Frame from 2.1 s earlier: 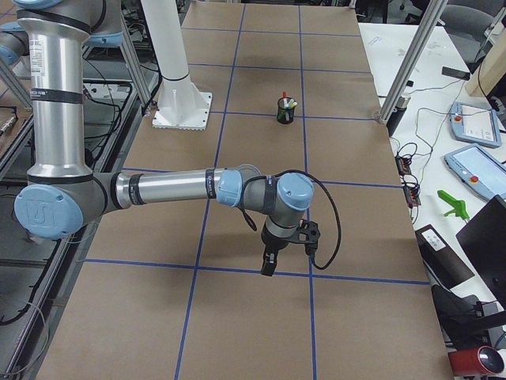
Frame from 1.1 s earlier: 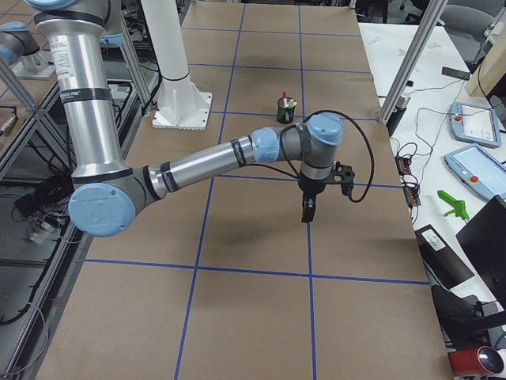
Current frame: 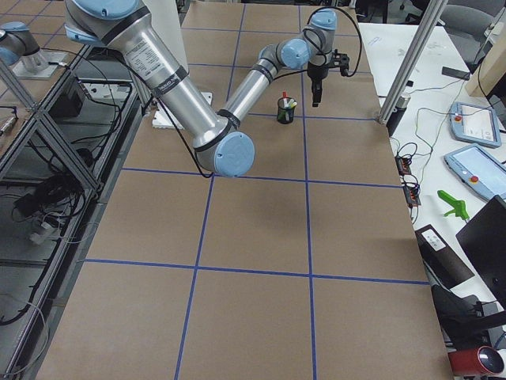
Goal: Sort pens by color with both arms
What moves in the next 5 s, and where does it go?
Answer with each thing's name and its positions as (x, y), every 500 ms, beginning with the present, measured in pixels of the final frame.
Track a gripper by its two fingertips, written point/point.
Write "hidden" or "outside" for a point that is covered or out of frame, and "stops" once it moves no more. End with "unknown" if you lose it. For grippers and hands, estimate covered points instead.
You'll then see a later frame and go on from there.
robot's left gripper: outside outside outside outside outside outside outside outside outside outside (309, 2)/(312, 8)
robot's right gripper: (313, 91)/(315, 107) (298, 93)/(305, 107) (288, 91)/(295, 104) (287, 95)/(289, 108) (287, 102)/(287, 114) (287, 102)/(287, 111) stops

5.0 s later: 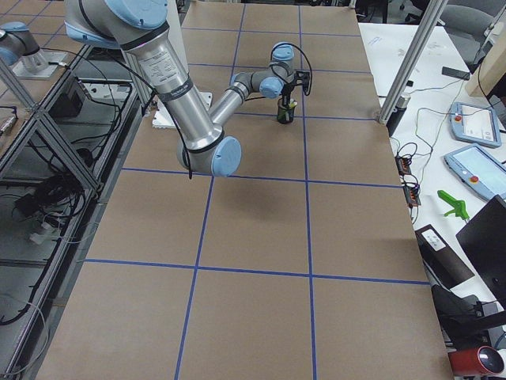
blue pen: (287, 109) (287, 108) (288, 106) (299, 102) (313, 98) (340, 110) (353, 125) (342, 128) (332, 132) (326, 135) hidden
robot's left gripper: (310, 1)/(312, 7) (303, 20)/(306, 25) (293, 39)/(297, 43) (285, 51)/(290, 55) (278, 64)/(283, 68) (279, 80)/(284, 84) (279, 87)/(284, 91) (279, 94)/(284, 96) stops
robot's right gripper: (288, 103)/(287, 108) (288, 103)/(287, 107) (288, 101)/(288, 104) (293, 90)/(292, 93) (308, 82)/(307, 85) (343, 105)/(343, 109) (350, 121)/(350, 125) (337, 125)/(337, 128) (330, 125)/(329, 130) (335, 121)/(333, 137) (343, 127)/(340, 146)

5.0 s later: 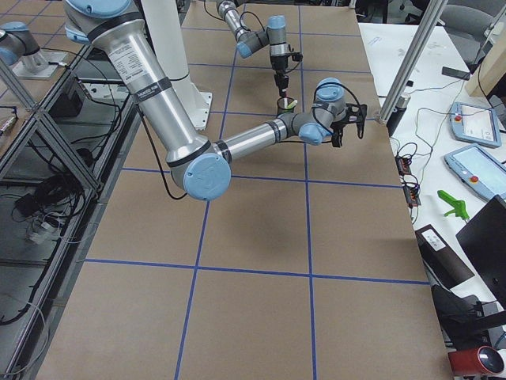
red and white marker: (285, 105) hidden hidden hidden hidden hidden hidden hidden (330, 97) (329, 100) (329, 103)
robot's left gripper: (282, 96)/(283, 97) (283, 96)/(285, 97) (284, 96)/(285, 97) (289, 87)/(290, 87) (295, 68)/(297, 68) (319, 58)/(320, 58) (331, 66)/(332, 67) (324, 82)/(325, 82) (321, 91)/(322, 91) (322, 96)/(323, 97) (321, 98)/(322, 99)
robot's right gripper: (343, 126)/(339, 146) (339, 142)/(335, 160) (331, 132)/(326, 148) (330, 124)/(325, 140) (329, 117)/(324, 133) (328, 113)/(324, 129) (323, 114)/(325, 130) stops

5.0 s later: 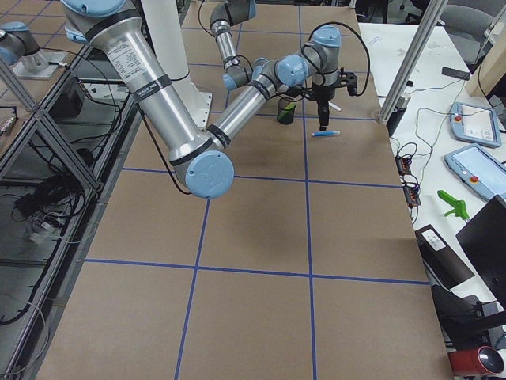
red and white marker: (329, 103) (324, 114) (320, 121) stops
robot's left gripper: (321, 98)/(322, 99) (317, 93)/(323, 100) (323, 80)/(328, 87) (322, 57)/(324, 64) (316, 27)/(318, 34) (312, 3)/(311, 11) outside/(306, 3) outside stops
robot's right gripper: (320, 114)/(322, 130) (320, 114)/(322, 130) (319, 110)/(318, 126) (318, 100)/(317, 115) (306, 93)/(303, 105) (291, 93)/(288, 101) (281, 97)/(280, 104) (284, 98)/(283, 105) (285, 102)/(284, 108) (288, 102)/(288, 107) (290, 101)/(290, 106)

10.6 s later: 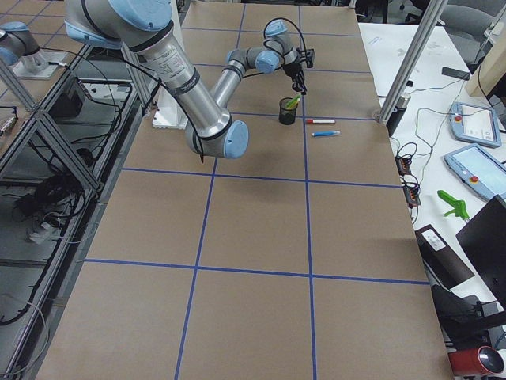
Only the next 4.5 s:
green pen: (293, 101) (314, 89) (334, 77) (339, 85) (342, 93) (330, 98) (331, 100) (330, 101) (323, 97) (317, 93)
robot's left gripper: outside outside (302, 19)/(304, 23) (296, 39)/(297, 42) (293, 52)/(293, 54) (284, 67)/(289, 66) (274, 77)/(285, 75) (270, 76)/(282, 74) stops
robot's right gripper: (305, 92)/(304, 95) (314, 81)/(314, 83) (343, 68)/(343, 71) (354, 72)/(354, 75) (355, 87)/(355, 90) (345, 94)/(345, 97) (347, 96)/(347, 99) (348, 102)/(348, 105) (344, 99)/(344, 102) (331, 88)/(332, 91)

